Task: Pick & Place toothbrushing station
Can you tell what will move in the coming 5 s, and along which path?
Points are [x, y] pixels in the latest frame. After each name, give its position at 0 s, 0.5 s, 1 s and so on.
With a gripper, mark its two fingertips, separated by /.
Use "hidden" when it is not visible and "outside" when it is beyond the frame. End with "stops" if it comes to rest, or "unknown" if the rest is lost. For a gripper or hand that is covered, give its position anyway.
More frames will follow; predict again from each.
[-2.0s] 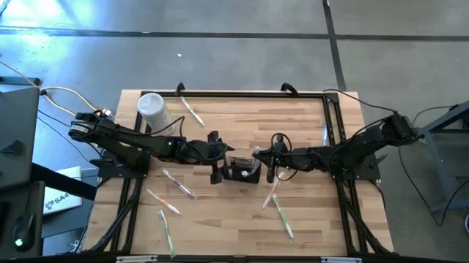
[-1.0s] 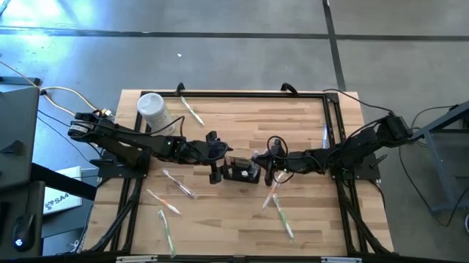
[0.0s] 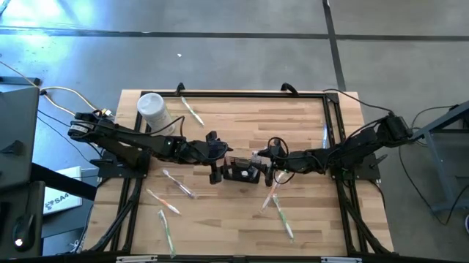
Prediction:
robot's right gripper: [249, 163]/[252, 154] [250, 163]/[252, 154] [255, 161]/[257, 151] [278, 175]/[278, 165] [298, 157]/[304, 150] [302, 155]/[310, 150] [303, 157]/[311, 152] [305, 157]/[313, 153] [310, 168]/[319, 164] [305, 171]/[314, 168] [303, 165]/[311, 162]

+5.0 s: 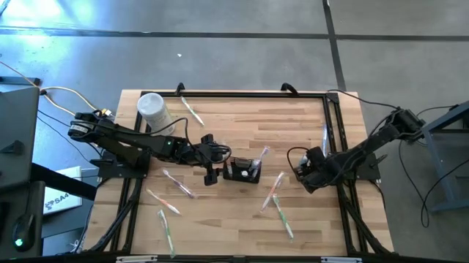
teal toothpaste tube with white cap: [305, 162] [305, 162] hidden hidden hidden hidden [275, 193] [268, 190] [262, 186] [260, 183] [259, 182]
robot's left gripper: [226, 154]/[228, 169] [226, 155]/[228, 170] [226, 155]/[228, 170] [226, 155]/[228, 170] [227, 157]/[227, 172] [232, 171]/[229, 186] [249, 177]/[244, 192] [258, 179]/[252, 194] [260, 175]/[255, 191] [260, 173]/[257, 189] [264, 174]/[261, 190]
robot's right gripper: [303, 165]/[311, 162] [299, 161]/[309, 158] [298, 163]/[307, 159] [301, 162]/[304, 161] [305, 170]/[307, 168] [287, 198]/[288, 195] [270, 197]/[270, 194] [262, 196]/[263, 193] [258, 192]/[258, 189] [254, 187]/[254, 184] [254, 187]/[254, 184]

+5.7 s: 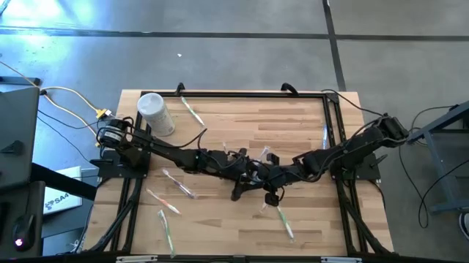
teal toothpaste tube with white cap: [257, 180] [257, 180] [257, 180] [257, 179] [256, 177] [252, 175] [237, 171] [231, 170] [235, 171] [236, 169] [237, 167]
robot's left gripper: [265, 167]/[264, 183] [265, 164]/[265, 180] [265, 170]/[265, 175] [265, 171]/[265, 176] [265, 171]/[265, 176] [262, 171]/[262, 176] [242, 167]/[241, 172] [227, 165]/[226, 170] [238, 162]/[237, 167] stops
robot's right gripper: [254, 185]/[254, 182] [254, 186]/[254, 183] [254, 185]/[254, 182] [254, 185]/[254, 181] [253, 186]/[254, 177] [262, 183]/[263, 176] [270, 177]/[271, 174] [277, 167]/[277, 166] stops

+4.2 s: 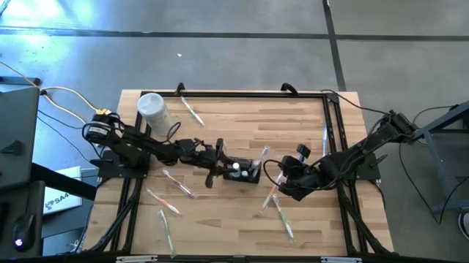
teal toothpaste tube with white cap: [236, 170] [237, 168] [237, 167] [242, 170] [245, 172] [248, 174] [249, 173] [250, 175] [251, 179] stops
robot's left gripper: [239, 166]/[238, 171] [240, 163]/[239, 167] [240, 162]/[239, 167] [244, 168]/[242, 173] [248, 177]/[245, 182] [248, 171]/[247, 177] [250, 170]/[248, 176] [250, 172]/[249, 178] [254, 171]/[251, 181] [253, 172]/[251, 180] [252, 175]/[250, 183]
robot's right gripper: [278, 165]/[278, 165] [278, 164]/[278, 164] [278, 164]/[278, 164] [265, 175]/[265, 175] [259, 185]/[260, 177] [250, 181]/[254, 165] [246, 178]/[248, 169] [248, 180]/[249, 176] [253, 186]/[254, 182] stops

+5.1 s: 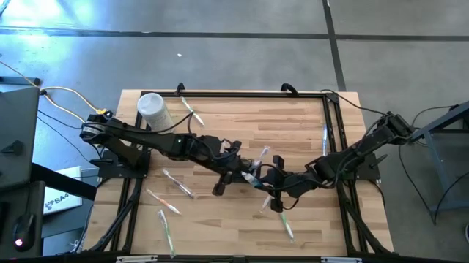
teal toothpaste tube with white cap: [252, 180] [252, 179] [252, 179] [252, 179] [252, 178] [252, 179] [243, 174] [238, 169] stops
robot's left gripper: [252, 175]/[249, 183] [253, 173]/[250, 181] [259, 175]/[256, 183] [257, 175]/[255, 183] [257, 176]/[255, 181] [255, 176]/[254, 181] [246, 172]/[245, 177] [240, 161]/[241, 166] stops
robot's right gripper: [255, 186]/[255, 183] [254, 185]/[255, 182] [254, 185]/[255, 182] [255, 185]/[256, 181] [255, 185]/[256, 181] [255, 187]/[256, 180] [260, 185]/[262, 175] stops

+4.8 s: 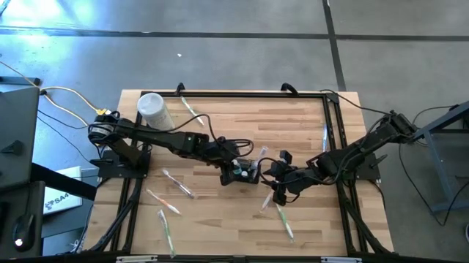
robot's left gripper: [238, 163]/[239, 167] [238, 162]/[239, 167] [240, 162]/[241, 166] [239, 163]/[240, 167] [240, 166]/[241, 170] [240, 165]/[241, 171] [240, 164]/[241, 171] [242, 163]/[243, 170] [237, 157]/[238, 164] [184, 170]/[184, 177] [177, 170]/[177, 178]

